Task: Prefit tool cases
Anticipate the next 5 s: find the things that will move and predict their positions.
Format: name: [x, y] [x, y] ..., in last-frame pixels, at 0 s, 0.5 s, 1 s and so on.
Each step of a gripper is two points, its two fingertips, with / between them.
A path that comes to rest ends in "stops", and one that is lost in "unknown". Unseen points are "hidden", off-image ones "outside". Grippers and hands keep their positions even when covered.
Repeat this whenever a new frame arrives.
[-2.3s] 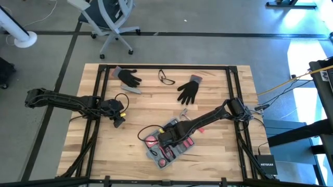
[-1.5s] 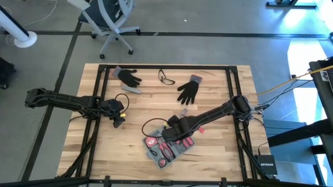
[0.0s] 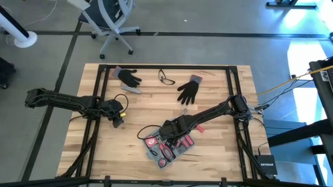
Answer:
robot's left gripper: [123, 122]/[123, 122] [123, 123]/[123, 123] [122, 125]/[122, 125] [122, 125]/[122, 125] [122, 125]/[122, 125] [122, 125]/[122, 125] [122, 125]/[122, 125] [122, 125]/[122, 125] [122, 124]/[122, 124] [126, 123]/[126, 123] [142, 128]/[142, 128]
robot's right gripper: [173, 140]/[178, 132] [173, 142]/[178, 134] [176, 142]/[180, 134] [180, 136]/[184, 127] [177, 136]/[181, 128] [179, 134]/[180, 131] [176, 131]/[176, 131] [177, 119]/[177, 119] [183, 128]/[183, 128] [185, 134]/[185, 134] [193, 129]/[193, 129]

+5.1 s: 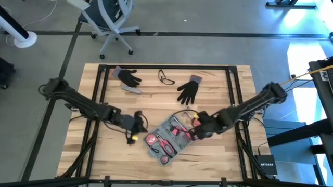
robot's left gripper: [147, 131]/[147, 131] [154, 140]/[154, 140] [146, 142]/[146, 142] [148, 139]/[148, 139] [146, 130]/[146, 130] [148, 122]/[148, 122] [149, 124]/[149, 124] [153, 134]/[153, 134] [153, 134]/[153, 134] [155, 136]/[155, 136] [154, 137]/[154, 137]
robot's right gripper: [197, 131]/[197, 131] [197, 134]/[197, 134] [194, 134]/[194, 134] [191, 136]/[191, 136] [190, 141]/[190, 141] [188, 143]/[188, 143] [184, 142]/[184, 142] stops

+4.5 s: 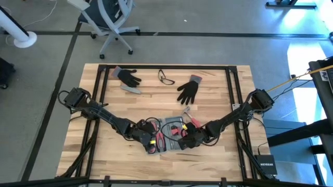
robot's left gripper: [155, 136]/[155, 136] [154, 137]/[154, 137] [154, 137]/[154, 137] [154, 137]/[154, 137] [154, 137]/[154, 137] [153, 137]/[153, 137] [153, 136]/[153, 136] [153, 136]/[153, 136] [153, 136]/[153, 136] [146, 130]/[146, 130] [138, 124]/[138, 124]
robot's right gripper: [183, 141]/[183, 141] [183, 141]/[183, 141] [181, 142]/[181, 142] [183, 141]/[183, 141] [179, 137]/[180, 136] [176, 132]/[175, 122] [178, 135]/[175, 124] [178, 137]/[175, 127] [179, 135]/[177, 128] [172, 135]/[170, 128] [182, 137]/[181, 131]

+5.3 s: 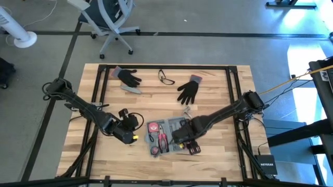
robot's right gripper: [189, 145]/[186, 136] [188, 142]/[185, 134] [190, 143]/[187, 135] [188, 141]/[187, 137] [186, 141]/[185, 137] [183, 141]/[182, 139] [181, 143]/[183, 135] [177, 137]/[184, 130] [178, 139]/[185, 132] [181, 136]/[187, 128] [183, 134]/[189, 126]

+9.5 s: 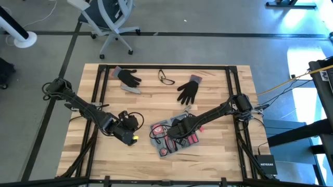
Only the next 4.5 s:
robot's left gripper: [138, 127]/[138, 127] [138, 127]/[138, 127] [138, 127]/[138, 127] [138, 127]/[138, 127] [137, 129]/[137, 129] [137, 129]/[137, 129] [137, 130]/[137, 130] [137, 130]/[137, 130] [135, 132]/[135, 132] [141, 134]/[141, 134]
robot's right gripper: [185, 132]/[187, 129] [185, 131]/[187, 128] [181, 130]/[182, 128] [179, 131]/[180, 128] [179, 132]/[182, 124] [180, 133]/[181, 128] [178, 130]/[178, 130] [177, 127]/[177, 127] [181, 128]/[181, 128] [183, 130]/[183, 124]

